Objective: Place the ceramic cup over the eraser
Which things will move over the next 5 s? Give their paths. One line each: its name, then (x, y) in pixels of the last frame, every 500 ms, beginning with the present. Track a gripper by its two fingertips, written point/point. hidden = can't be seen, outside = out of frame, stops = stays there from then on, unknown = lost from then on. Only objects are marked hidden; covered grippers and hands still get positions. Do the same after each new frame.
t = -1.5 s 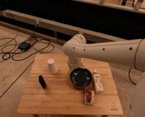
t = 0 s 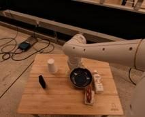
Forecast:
robot's right gripper: (67, 75)/(83, 68) (67, 75)/(83, 68) (67, 75)/(82, 68) (62, 70)/(76, 62) (51, 65)/(63, 55) (43, 66)/(54, 55) (42, 66)/(52, 55) (44, 66)/(54, 56) (46, 69)/(55, 59) (47, 69)/(54, 62) (52, 66)/(53, 65)

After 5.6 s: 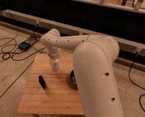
white ceramic cup: (56, 65) (54, 67) (50, 69) (46, 72) (43, 73) (41, 75) (41, 76) (40, 77) (40, 79) (41, 79) (41, 80)
robot's right gripper: (56, 63)/(56, 62) (55, 64)/(55, 63) (50, 67)/(50, 66) (45, 69)/(46, 68) (42, 70)/(42, 69) (40, 72)/(40, 71) (38, 73)/(38, 72) (38, 75)/(38, 74) (38, 76)/(38, 75) (37, 79)/(38, 75) (38, 84)/(40, 71)

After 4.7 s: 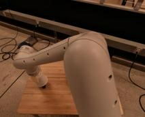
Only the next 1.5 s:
white ceramic cup: (41, 80) (41, 81) (42, 82) (43, 84)
robot's right gripper: (37, 81)/(39, 73) (37, 86)/(41, 70) (38, 86)/(41, 71) (39, 85)/(43, 69)

